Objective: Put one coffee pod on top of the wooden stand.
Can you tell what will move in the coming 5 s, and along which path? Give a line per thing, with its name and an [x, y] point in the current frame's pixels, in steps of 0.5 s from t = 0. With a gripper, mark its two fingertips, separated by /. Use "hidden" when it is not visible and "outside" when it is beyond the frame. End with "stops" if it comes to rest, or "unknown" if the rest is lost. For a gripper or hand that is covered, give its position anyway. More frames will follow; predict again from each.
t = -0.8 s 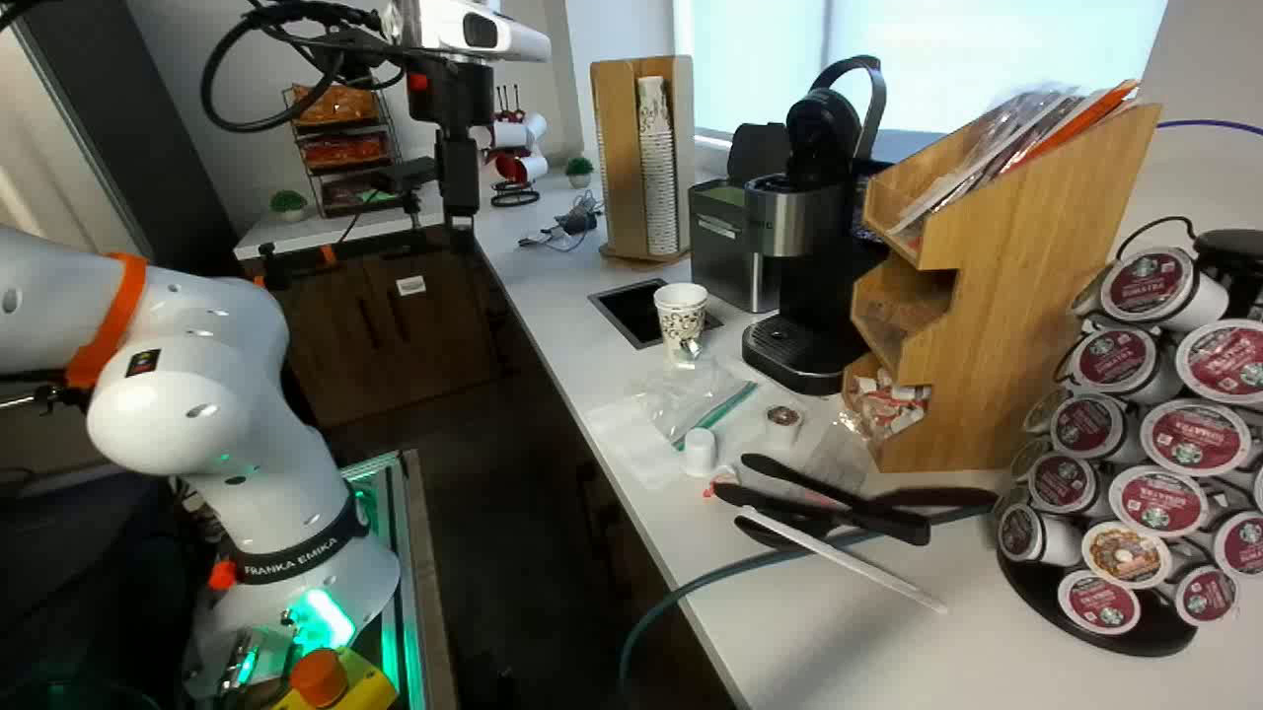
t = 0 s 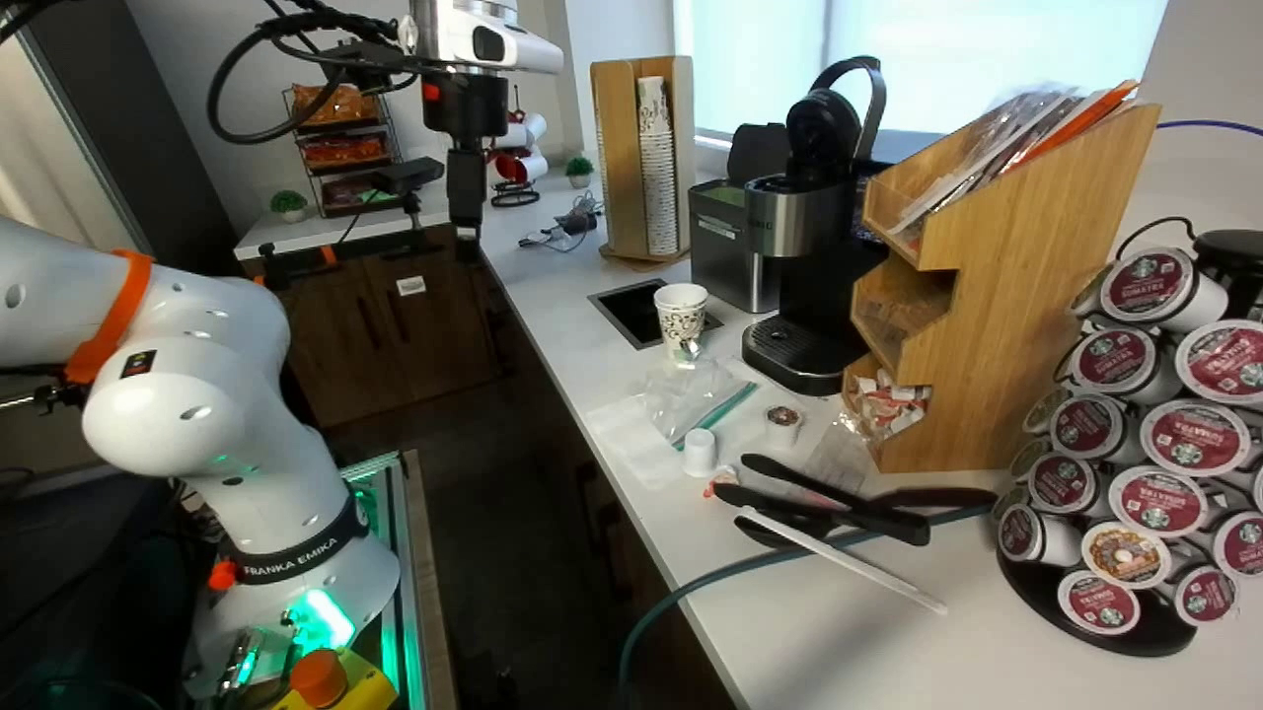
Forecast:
white coffee pod: [699, 452] [699, 452] [699, 452] [699, 452] [699, 452] [699, 452] [699, 452] [699, 452] [705, 450] [722, 432] [745, 402]
gripper: [471, 264]/[473, 242] [533, 308]/[546, 283] [554, 316]/[575, 291] [613, 378]/[647, 348] [639, 433]/[688, 407] [648, 441]/[700, 416] [682, 437]/[734, 407] [680, 441]/[728, 415] [687, 451]/[711, 438] [704, 439]/[717, 431] [726, 409]/[738, 401]

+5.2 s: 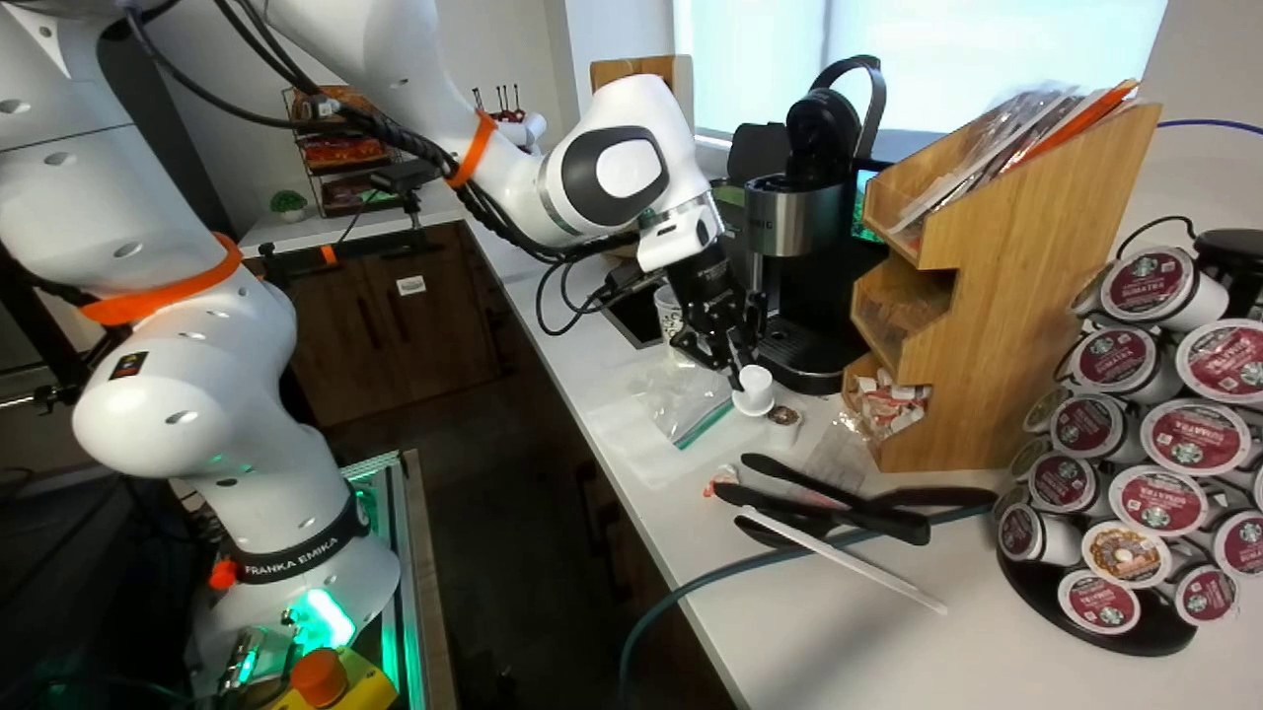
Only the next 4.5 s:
white coffee pod: [754, 391] [773, 401] [791, 412] [804, 404] [809, 302] [863, 179] [916, 57] [945, 34] [958, 77] [970, 120]
gripper: [741, 389]/[753, 381] [777, 359]/[787, 350] [779, 409]/[790, 402] [790, 405]/[803, 397] [794, 307]/[805, 293] [841, 185]/[852, 164] [862, 135]/[872, 115] outside [970, 20]/[967, 8] [950, 114]/[947, 105]

